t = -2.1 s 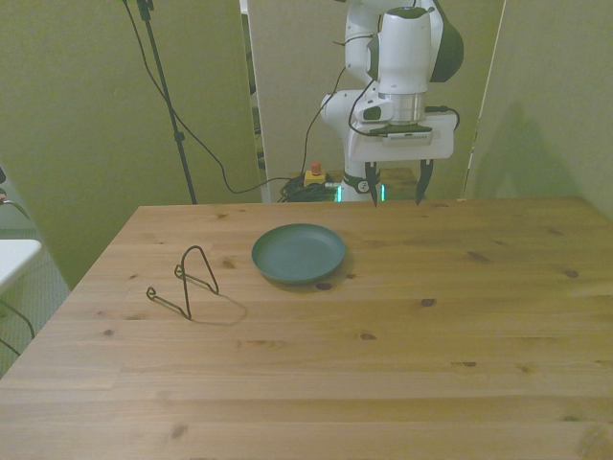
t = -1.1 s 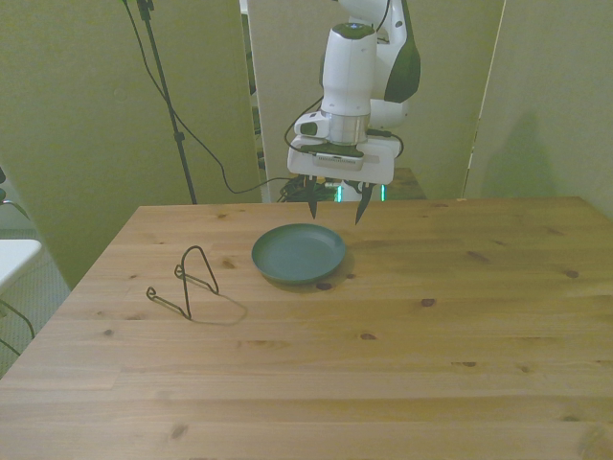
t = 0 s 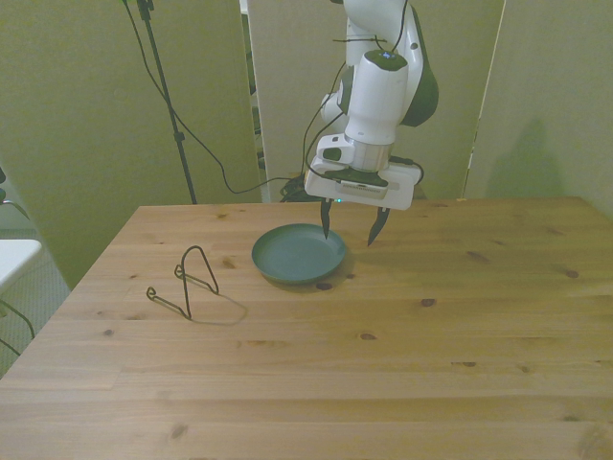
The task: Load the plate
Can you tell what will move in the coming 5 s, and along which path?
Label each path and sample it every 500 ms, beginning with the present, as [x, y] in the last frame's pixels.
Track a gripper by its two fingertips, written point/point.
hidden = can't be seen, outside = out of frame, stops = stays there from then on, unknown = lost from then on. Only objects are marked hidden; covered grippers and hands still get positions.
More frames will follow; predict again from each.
green plate: [299, 254] [299, 254] [299, 254] [299, 254] [300, 254] [304, 247] [305, 219] [280, 188] [219, 178] [178, 176] [154, 170]
robot gripper: [326, 240]/[368, 245] [326, 246]/[364, 253] [329, 249]/[360, 256] [335, 254]/[351, 257] [343, 258]/[345, 259] [347, 244]/[349, 244] [346, 200]/[349, 201] [322, 165]/[325, 166] [260, 157]/[263, 158] [217, 155]/[221, 156] [198, 149]/[202, 150]

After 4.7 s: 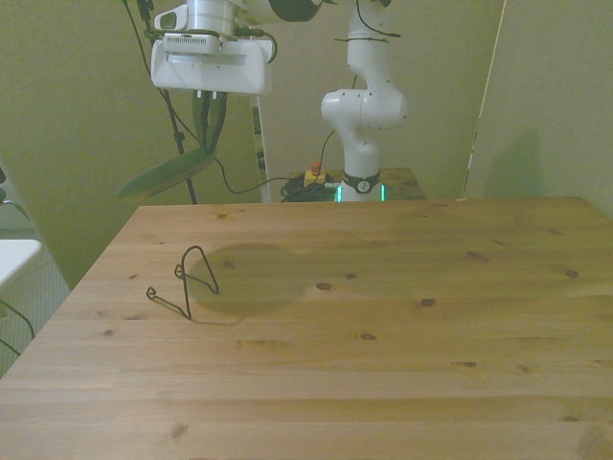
green plate: [166, 175] [147, 166] [150, 168] [160, 171] [180, 175] [185, 178] [186, 176] [190, 170] [195, 171] [203, 168] [206, 164]
robot gripper: [205, 153]/[209, 154] [193, 147]/[197, 148] [198, 151]/[202, 152] [207, 153]/[211, 153] [223, 151]/[227, 151] [231, 151]/[235, 151] [236, 149]/[239, 149] [241, 144]/[245, 144] [246, 145]/[251, 145] [252, 143]/[257, 143] [254, 139]/[259, 139]

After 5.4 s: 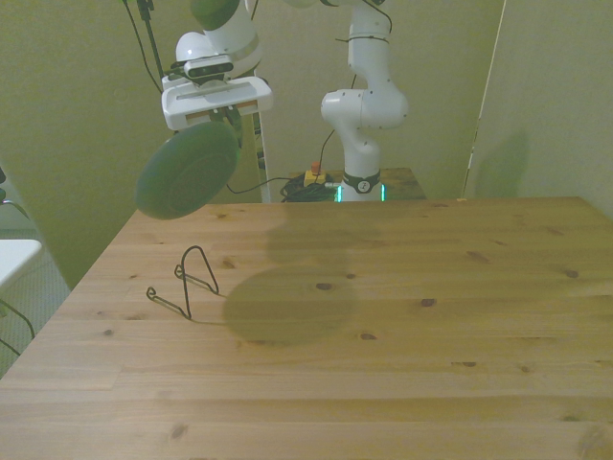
green plate: [188, 171] [140, 203] [147, 225] [158, 239] [161, 245] [160, 221] [165, 234] [170, 249] [169, 257] stops
robot gripper: [235, 147]/[239, 147] [191, 172]/[195, 172] [195, 193]/[200, 192] [204, 207]/[208, 206] [206, 215]/[210, 214] [209, 195]/[213, 194] [217, 209]/[221, 208] [220, 224]/[225, 223] [218, 231]/[223, 230] [216, 234]/[222, 233] [212, 213]/[234, 208]

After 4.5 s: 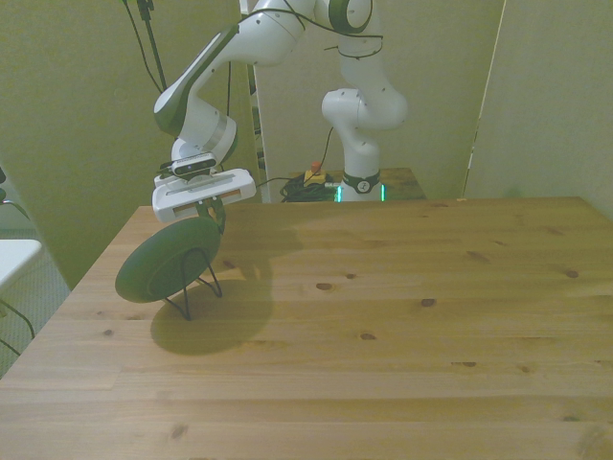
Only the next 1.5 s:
robot gripper: [216, 234]/[222, 233] [212, 213]/[234, 208] [208, 191]/[245, 182] [205, 174]/[255, 162]

